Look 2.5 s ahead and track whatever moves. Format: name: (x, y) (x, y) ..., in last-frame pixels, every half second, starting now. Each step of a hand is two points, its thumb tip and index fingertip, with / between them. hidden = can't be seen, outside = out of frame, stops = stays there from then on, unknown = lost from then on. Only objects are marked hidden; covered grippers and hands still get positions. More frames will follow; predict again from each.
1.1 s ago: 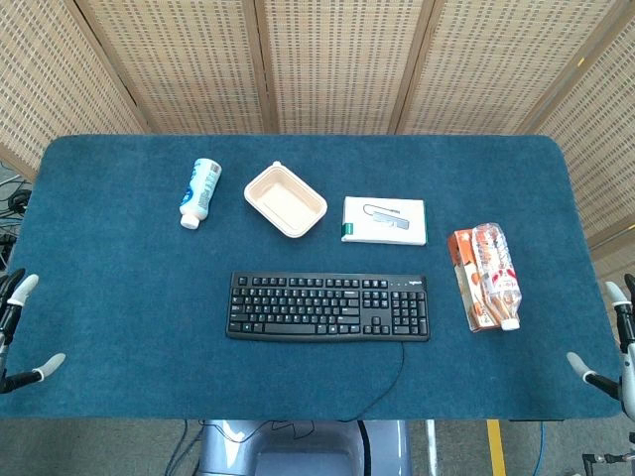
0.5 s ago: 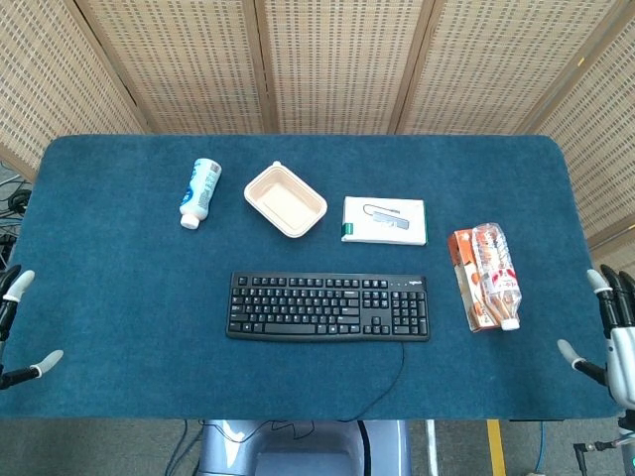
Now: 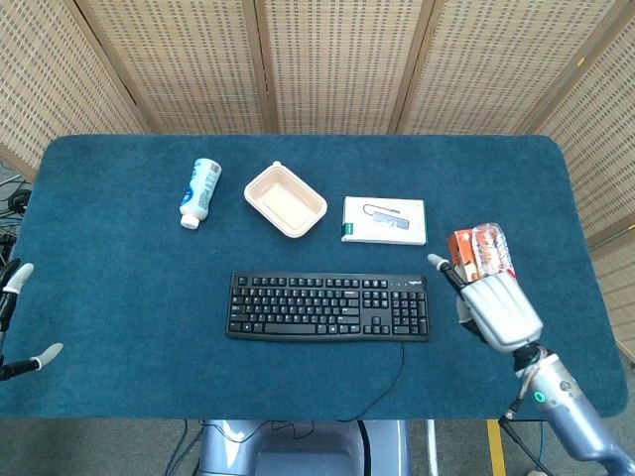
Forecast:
right robot hand: (462, 301)/(431, 257) (407, 310)/(382, 284) (404, 313)/(384, 292) (408, 313)/(391, 296) (410, 312)/(394, 293) (405, 305)/(388, 279)

